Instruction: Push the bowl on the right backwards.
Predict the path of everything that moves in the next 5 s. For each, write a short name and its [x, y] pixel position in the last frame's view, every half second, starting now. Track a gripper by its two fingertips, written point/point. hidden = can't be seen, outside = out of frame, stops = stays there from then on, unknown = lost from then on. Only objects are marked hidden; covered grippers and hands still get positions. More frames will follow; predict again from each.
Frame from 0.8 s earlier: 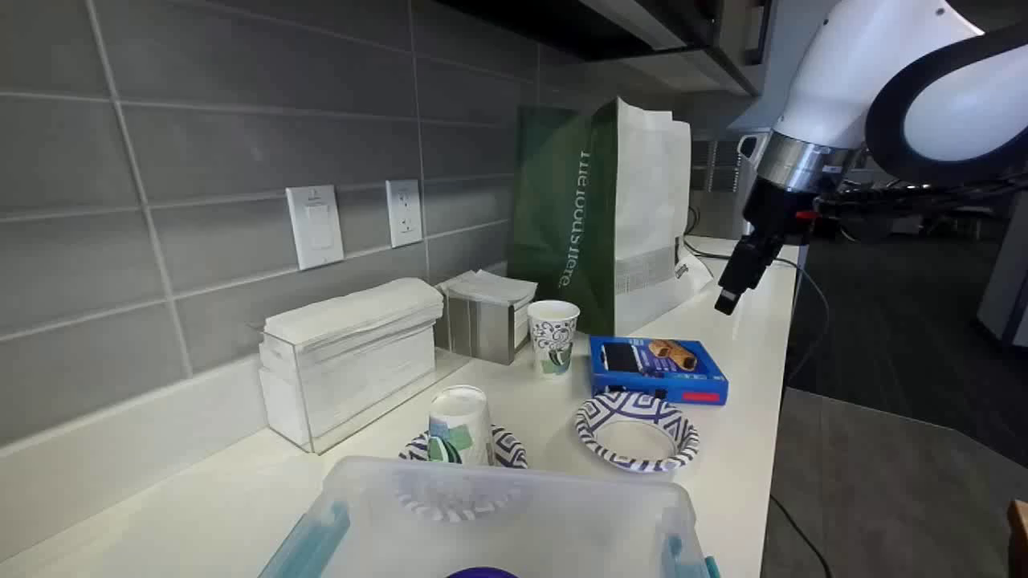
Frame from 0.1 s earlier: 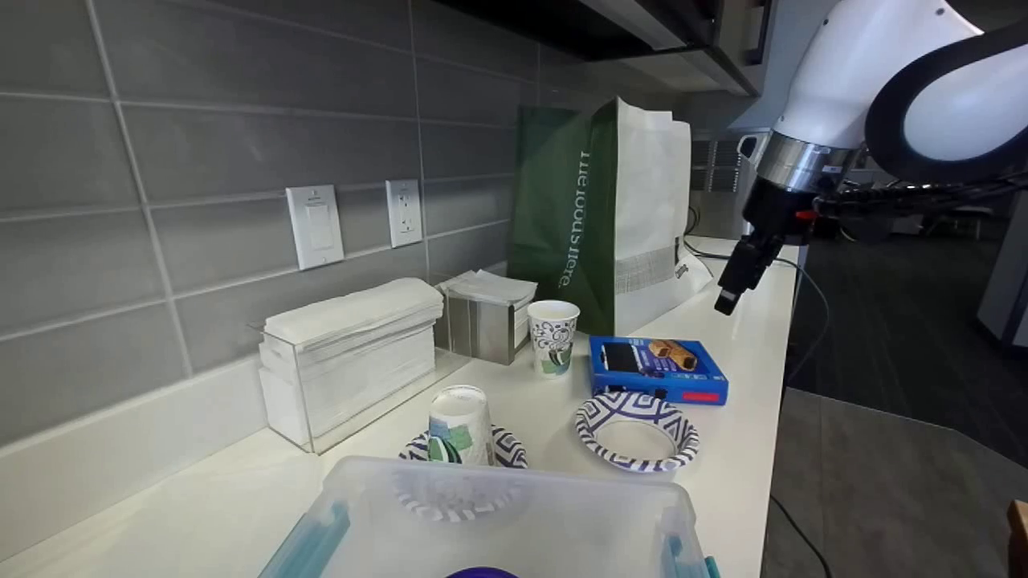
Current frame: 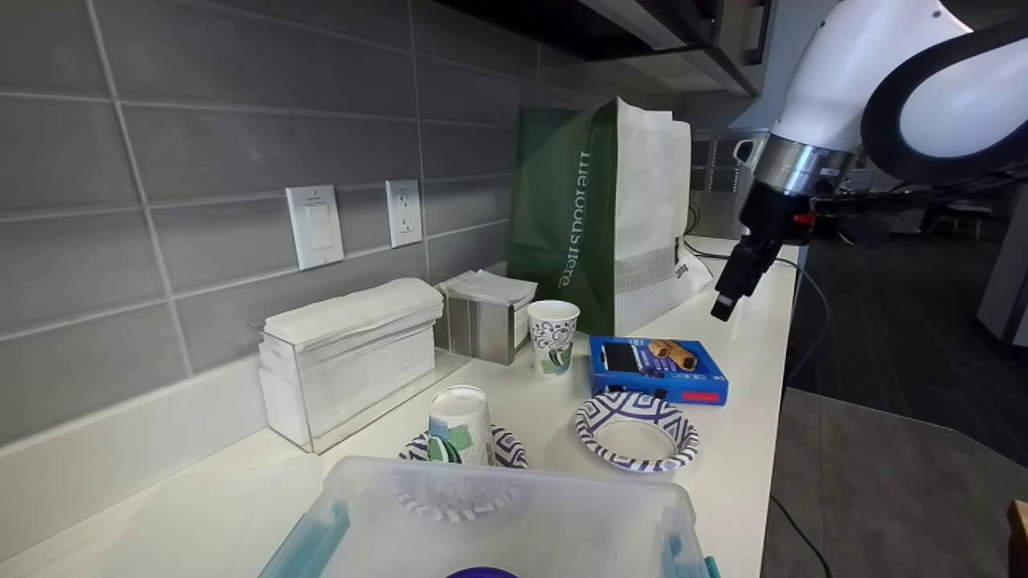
blue and white patterned paper bowl: [636, 435] [636, 435] [636, 435] [631, 432] [626, 428] [615, 423] [595, 418] [574, 412] [547, 401] [522, 395] [507, 392]
gripper: [741, 295]/[720, 318] [728, 368]/[720, 390] [759, 414]/[764, 441] [743, 444]/[754, 483] [704, 426]/[709, 471] [676, 420]/[672, 462] [651, 422]/[649, 466] [629, 406]/[625, 447] [603, 391]/[595, 429] [570, 392]/[561, 430] [556, 387]/[546, 423]

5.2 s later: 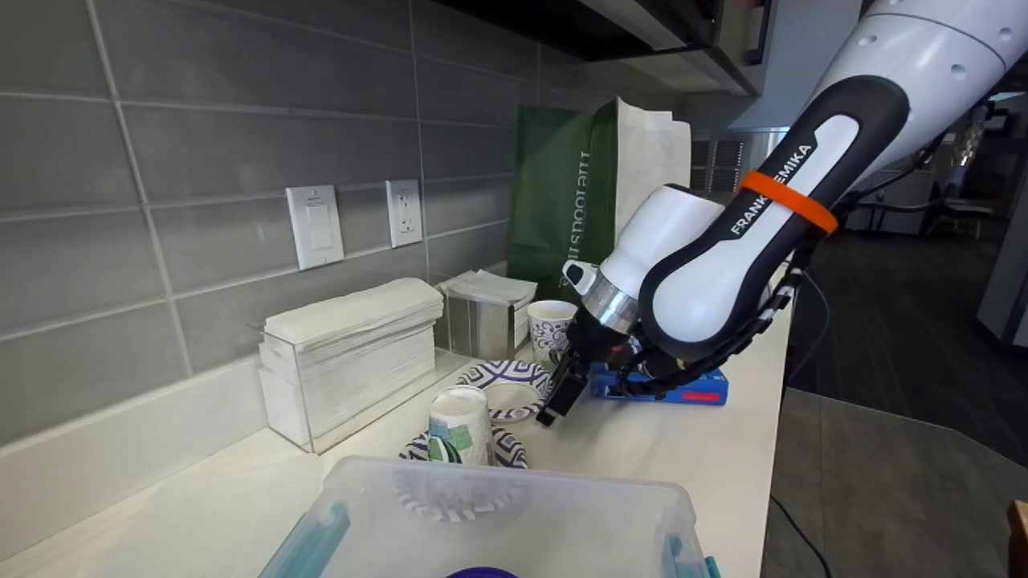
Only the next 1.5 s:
gripper: [553, 386]/[543, 422] [576, 392]/[566, 426] [646, 373]/[634, 405] [771, 293]/[751, 328]

